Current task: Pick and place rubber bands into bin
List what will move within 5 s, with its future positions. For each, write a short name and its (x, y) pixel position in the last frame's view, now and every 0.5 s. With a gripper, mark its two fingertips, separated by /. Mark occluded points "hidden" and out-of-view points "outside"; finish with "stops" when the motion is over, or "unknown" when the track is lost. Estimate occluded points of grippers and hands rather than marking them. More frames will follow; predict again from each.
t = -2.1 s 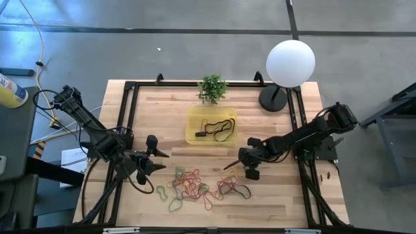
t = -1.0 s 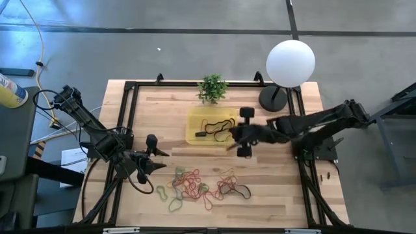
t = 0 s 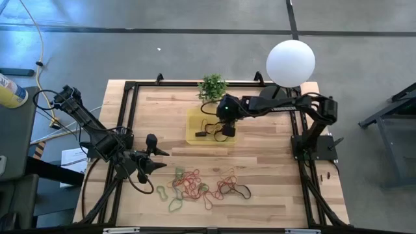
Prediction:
robot's left gripper: (169, 155)/(167, 164) (169, 157)/(166, 166) (164, 178)/(158, 185) (165, 178)/(160, 186) (164, 179)/(161, 188) (164, 181)/(160, 189) (162, 183)/(161, 187) (161, 185)/(159, 188) (161, 183)/(161, 184) (161, 176)/(161, 176) (172, 166)/(172, 166)
robot's right gripper: (221, 120)/(221, 120) (219, 128)/(219, 122) (217, 148)/(215, 141) (218, 165)/(216, 159) (219, 168)/(217, 162) stops

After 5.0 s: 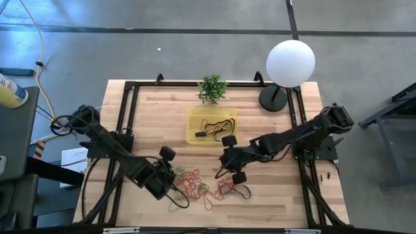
robot's left gripper: (172, 166)/(172, 166) (189, 142)/(189, 142) (201, 123)/(201, 123) (199, 119)/(199, 119) (201, 118)/(199, 122) (202, 127)/(199, 133) (190, 150)/(187, 155) (183, 158)/(180, 163) (176, 160)/(174, 165) stops
robot's right gripper: (221, 167)/(219, 161) (228, 171)/(227, 164) (235, 174)/(235, 167) (236, 174)/(235, 167) (234, 170)/(234, 163) (235, 178)/(235, 172) (240, 184)/(240, 178) (241, 187)/(241, 181) (242, 187)/(242, 182) (242, 185)/(242, 184) (242, 178)/(242, 177)

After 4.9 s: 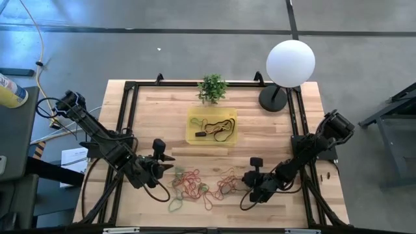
black rubber band: (235, 187) (237, 179) (231, 163) (225, 146) (216, 129) (213, 123) (213, 122) stops
robot's right gripper: (242, 179)/(242, 179) (238, 167)/(238, 167) (230, 148)/(230, 148) (226, 132)/(226, 132) (220, 114)/(220, 113) (215, 110)/(215, 110) (217, 114)/(217, 114) (220, 121)/(221, 114) (217, 134)/(216, 127) (219, 163)/(217, 157) (227, 172)/(226, 167)

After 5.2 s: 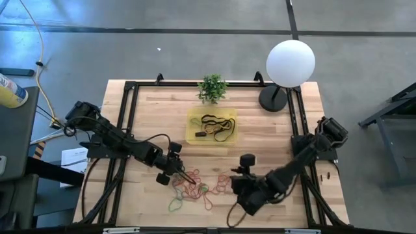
green rubber band: (179, 173) (179, 173) hidden hidden hidden hidden hidden hidden (203, 123) stops
robot's left gripper: (181, 163)/(179, 168) (181, 163)/(180, 168) (181, 165)/(181, 165) (187, 164)/(187, 164) (197, 156)/(197, 156) (202, 130)/(202, 130) (200, 116)/(200, 116) (202, 117)/(201, 118) (204, 118)/(202, 124) (191, 142)/(188, 147) (171, 154)/(169, 160)
robot's right gripper: (231, 175)/(231, 169) (239, 179)/(240, 173) (240, 180)/(241, 174) (240, 180)/(241, 174) (240, 180)/(241, 174) (240, 180)/(241, 174) (240, 180)/(241, 174) (239, 180)/(241, 174) (239, 177)/(240, 172) (235, 180)/(236, 175) (230, 180)/(230, 174)

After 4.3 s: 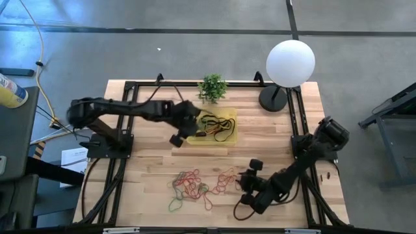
red rubber band: (232, 181) (232, 181) (232, 181) (231, 181) (231, 179) (232, 176) (230, 172) stops
red rubber band: (222, 185) (222, 185) (222, 185) (222, 185) (223, 183) (226, 178) (228, 173) stops
robot's left gripper: (198, 131)/(195, 136) (179, 154)/(176, 159) (166, 155)/(164, 160) stops
robot's right gripper: (237, 179)/(238, 173) (231, 180)/(231, 175) (229, 179)/(229, 175) (231, 176)/(231, 176) (230, 173)/(230, 173) (230, 170)/(230, 170) (228, 166)/(228, 166) (230, 165)/(230, 165) (231, 168)/(231, 168) (231, 171)/(231, 170) (233, 173)/(233, 171)

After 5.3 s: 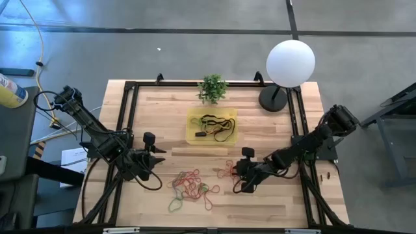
red rubber band: (231, 169) (231, 169) (231, 169) (231, 169) (230, 169) (229, 169) (228, 170) (227, 171) (226, 162) (223, 140) (219, 123)
robot's right gripper: (232, 173)/(233, 169) (228, 177)/(228, 170) (229, 173)/(229, 170) (230, 171)/(230, 170) (227, 167)/(227, 167) (225, 165)/(225, 165) (225, 171)/(225, 170) (222, 170)/(222, 170) (226, 161)/(226, 161) (221, 130)/(221, 130) (218, 117)/(218, 117)

